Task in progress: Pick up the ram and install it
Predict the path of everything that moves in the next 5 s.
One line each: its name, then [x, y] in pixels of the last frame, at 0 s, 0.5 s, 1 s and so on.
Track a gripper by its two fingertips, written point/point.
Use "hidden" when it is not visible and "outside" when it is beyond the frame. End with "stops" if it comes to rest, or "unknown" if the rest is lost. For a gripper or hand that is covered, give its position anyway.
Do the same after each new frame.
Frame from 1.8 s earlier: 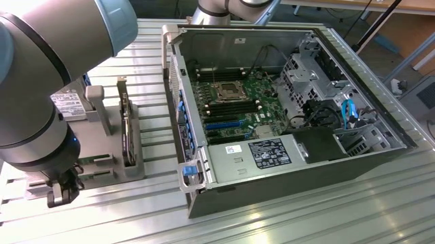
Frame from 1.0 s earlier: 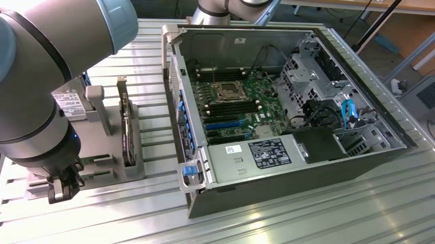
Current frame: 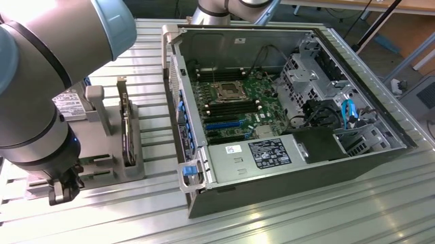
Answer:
black Robotiq gripper: [71, 187]/[74, 171] [71, 186]/[74, 172] [71, 184]/[73, 173] [71, 183]/[73, 174] [71, 181]/[73, 175] [71, 180]/[72, 177] [71, 180]/[72, 177] [71, 179]/[72, 176] [70, 179]/[70, 176] [68, 177]/[68, 174] [64, 174]/[65, 171]

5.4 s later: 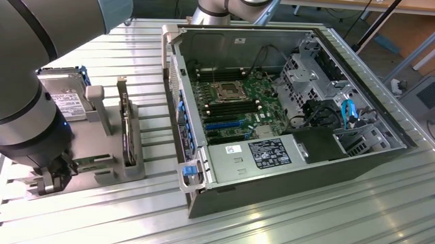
green RAM stick: [61, 172] [57, 168] [54, 164] [50, 161] [46, 157] [41, 150] [34, 141] [27, 133] [21, 126] [15, 120] [10, 114]
black Robotiq gripper: [61, 171]/[62, 168] [57, 167]/[58, 164] [54, 163]/[54, 160] [50, 159]/[51, 156] [46, 155]/[47, 152] [41, 148]/[41, 145] [34, 139]/[35, 136] [27, 131]/[28, 128] [21, 124]/[22, 121] [15, 118]/[16, 115] [11, 111]/[11, 109]

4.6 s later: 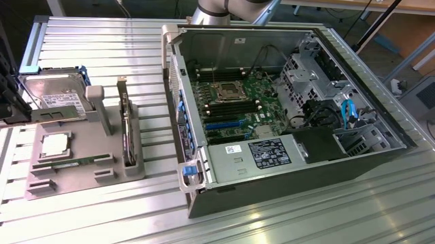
green RAM stick: [14, 119] [9, 112] [5, 107] [2, 102] [5, 102] [22, 101] [48, 100] [68, 98] [88, 97] [108, 96] [127, 95]
black Robotiq gripper: [14, 117]/[15, 114] [10, 110]/[10, 108] [5, 105]/[6, 102] [2, 100]/[3, 98] [6, 100]/[7, 98] [25, 100]/[26, 97] [55, 99]/[56, 96] [77, 97]/[78, 94] [100, 96]/[100, 92] [120, 95]/[120, 91] [140, 94]/[139, 90]

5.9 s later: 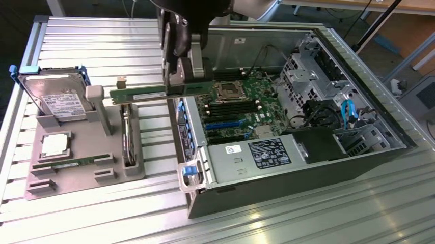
green RAM stick: [162, 93] [177, 92] [191, 91] [205, 90] [222, 88] [235, 87] [247, 87] [260, 86] [273, 85] [285, 84] [293, 84]
black Robotiq gripper: [175, 91]/[175, 88] [189, 91]/[188, 87] [203, 90]/[201, 86] [216, 89]/[215, 85] [234, 87]/[232, 84] [247, 86]/[245, 83] [259, 85]/[257, 83] [272, 85]/[270, 82] [285, 84]/[283, 81] [297, 83]/[295, 81] [304, 83]/[302, 80]

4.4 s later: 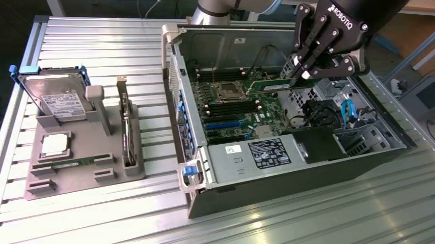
green RAM stick: [283, 84] [291, 84] [299, 83] [306, 83] [312, 82] [317, 82] [317, 82] [317, 82] [316, 80] [314, 76] [312, 73]
black Robotiq gripper: [296, 83]/[294, 81] [303, 83]/[301, 80] [310, 83]/[308, 80] [317, 82]/[315, 79] [323, 82]/[321, 79] [329, 81]/[327, 79] [329, 81]/[327, 79] [329, 81]/[327, 79] [327, 79]/[325, 77] [325, 76]/[323, 73] [323, 72]/[321, 69]

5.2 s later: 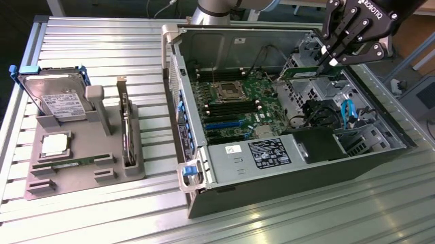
green RAM stick: [311, 71] [308, 67] [305, 62] [303, 58] [301, 54] [298, 50] [296, 46] [294, 42] stops
black Robotiq gripper: [322, 70]/[319, 68] [319, 66]/[317, 63] [316, 61]/[314, 59] [313, 58]/[311, 55] [311, 54]/[309, 51] [308, 50]/[306, 47] [305, 45]/[303, 43] [303, 42]/[301, 39] stops

